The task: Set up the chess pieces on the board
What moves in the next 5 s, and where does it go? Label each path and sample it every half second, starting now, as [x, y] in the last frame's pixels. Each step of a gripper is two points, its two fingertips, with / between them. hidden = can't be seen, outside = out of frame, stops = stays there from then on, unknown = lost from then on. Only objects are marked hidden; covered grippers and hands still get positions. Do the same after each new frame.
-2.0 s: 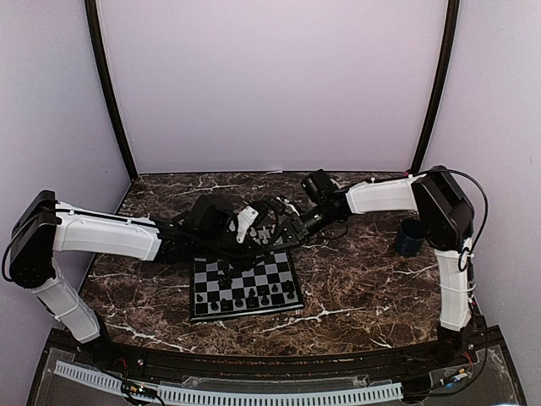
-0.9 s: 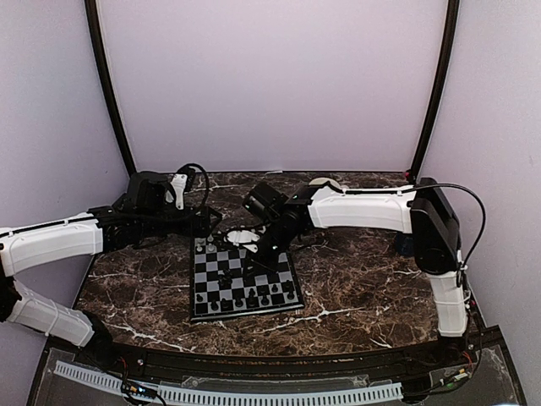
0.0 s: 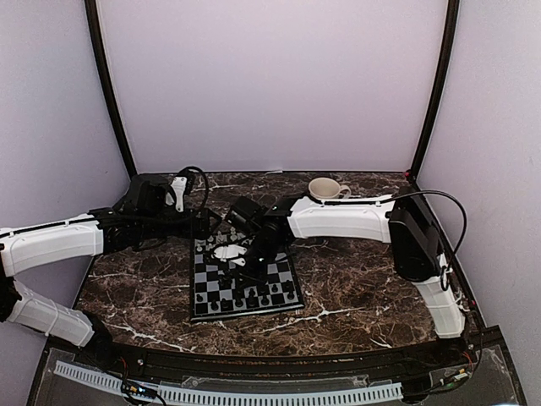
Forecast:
robot's left gripper: [192, 216]/[220, 219] [189, 216]/[216, 218] [188, 219]/[214, 221] [177, 225]/[203, 225] [177, 225]/[202, 225] [177, 226]/[202, 226] [179, 244]/[197, 244] [207, 263]/[221, 266] [227, 264]/[235, 268] [225, 274]/[234, 279] [228, 277]/[232, 280]
robot's right gripper: [239, 289]/[239, 286] [238, 292]/[238, 288] [235, 291]/[236, 284] [238, 287]/[239, 282] [242, 288]/[242, 287] [243, 288]/[243, 288] [248, 265]/[248, 265] [275, 243]/[276, 240] [296, 238]/[298, 235] [297, 233]/[298, 229] [297, 233]/[298, 229]

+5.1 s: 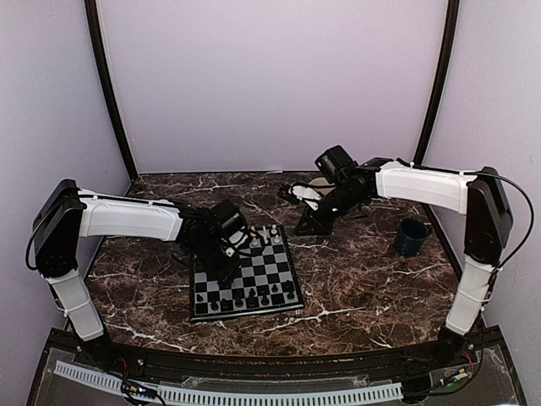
black pawn: [228, 278] [228, 278] [228, 278] [228, 278] [227, 268] [209, 283] [211, 290] [212, 292] [213, 296] stops
robot's left gripper: [228, 277]/[232, 280] [227, 278]/[233, 281] [233, 273]/[238, 276] [230, 277]/[234, 279] [236, 266]/[239, 268] [212, 278]/[214, 280] [213, 292]/[215, 294] [214, 294]/[216, 296] [212, 294]/[214, 296] [208, 290]/[214, 296] [224, 272]/[231, 277]

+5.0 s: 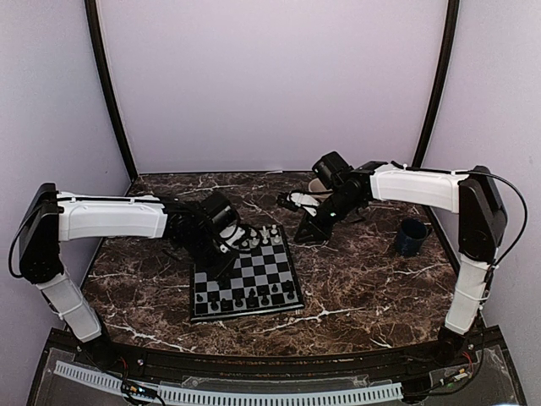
black pawn: [226, 274] [225, 277] [224, 280] [224, 283] [225, 294] stops
robot's left gripper: [223, 272]/[230, 277] [225, 274]/[232, 280] [226, 279]/[230, 283] [229, 283]/[231, 285] [226, 291]/[228, 292] [224, 282]/[232, 288] [220, 260]/[231, 268] [223, 254]/[232, 268] [228, 265]/[232, 277] [227, 269]/[230, 278] [224, 271]/[226, 278]

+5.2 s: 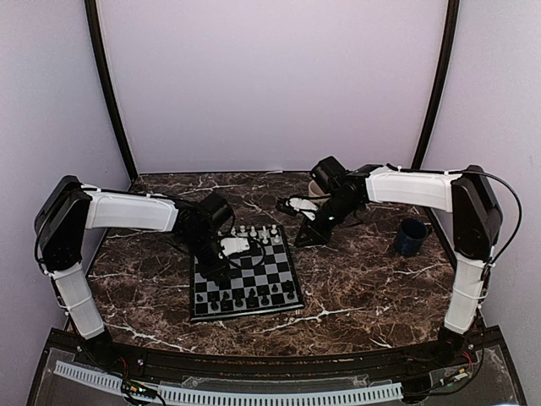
black rook: [225, 282] [227, 282] [248, 246] [258, 229] [263, 222] [265, 222] [266, 222] [259, 226] [216, 263] [201, 295] [201, 303]
robot's left gripper: [226, 273]/[228, 280] [230, 274]/[232, 280] [248, 242]/[251, 246] [258, 221]/[262, 224] [260, 221]/[264, 224] [261, 223]/[265, 226] [258, 220]/[267, 227] [187, 192]/[215, 198] [135, 197]/[158, 194] [137, 200]/[159, 197] [140, 202]/[161, 199]
robot's right gripper: [296, 246]/[298, 241] [296, 245]/[297, 241] [294, 210]/[297, 208] [282, 211]/[284, 211] [266, 214]/[267, 215] [264, 217]/[265, 217] [264, 219]/[265, 219] [263, 221]/[263, 220] [210, 263]/[211, 261] [199, 298]/[199, 296] [199, 303]/[199, 300]

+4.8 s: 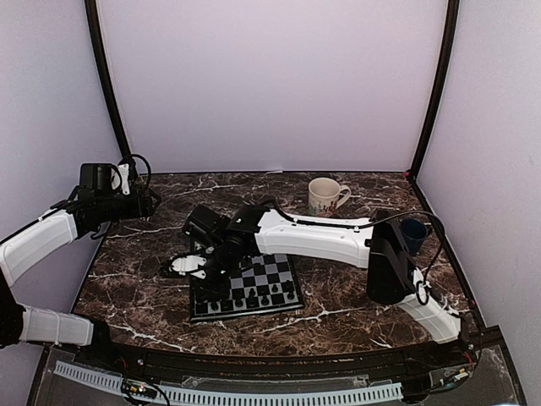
black pawn: hidden hidden hidden hidden [219, 278] [219, 278] [219, 278] [222, 280] [231, 286] [229, 287] [227, 287]
robot's left gripper: [139, 202]/[160, 199] [141, 202]/[161, 199] [143, 203]/[163, 201] [149, 207]/[167, 205] [181, 220]/[195, 222] [206, 264]/[220, 272] [213, 271]/[224, 278] [223, 276]/[228, 279] [232, 278]/[240, 286] [229, 279]/[238, 288] [222, 279]/[231, 289]
robot's right gripper: [199, 300]/[199, 297] [201, 306]/[201, 304] [200, 309]/[200, 305] [199, 310]/[200, 302] [234, 242]/[236, 235] [285, 242]/[287, 237] stops

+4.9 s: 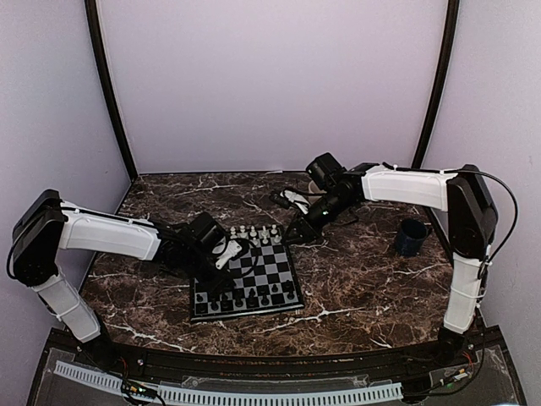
black pawn: [227, 288] [228, 286] [230, 284] [230, 283] [230, 283] [230, 283] [230, 283] [231, 283] [233, 282] [235, 282] [241, 277]
robot's left gripper: [223, 280]/[232, 289] [222, 278]/[230, 287] [218, 261]/[227, 273] [180, 232]/[193, 235] [182, 231]/[195, 233] [182, 232]/[194, 234] [182, 232]/[194, 234] [182, 232]/[194, 234] [182, 232]/[194, 234] [183, 232]/[195, 234] [190, 235]/[201, 233]
robot's right gripper: [283, 243]/[285, 239] [284, 243]/[286, 239] [281, 242]/[282, 237] [252, 264]/[252, 257] [241, 281]/[239, 271] [237, 284]/[236, 275] [236, 286]/[235, 278] [234, 288]/[232, 279] [232, 289]/[230, 280] [234, 287]/[233, 282] [244, 271]/[244, 266]

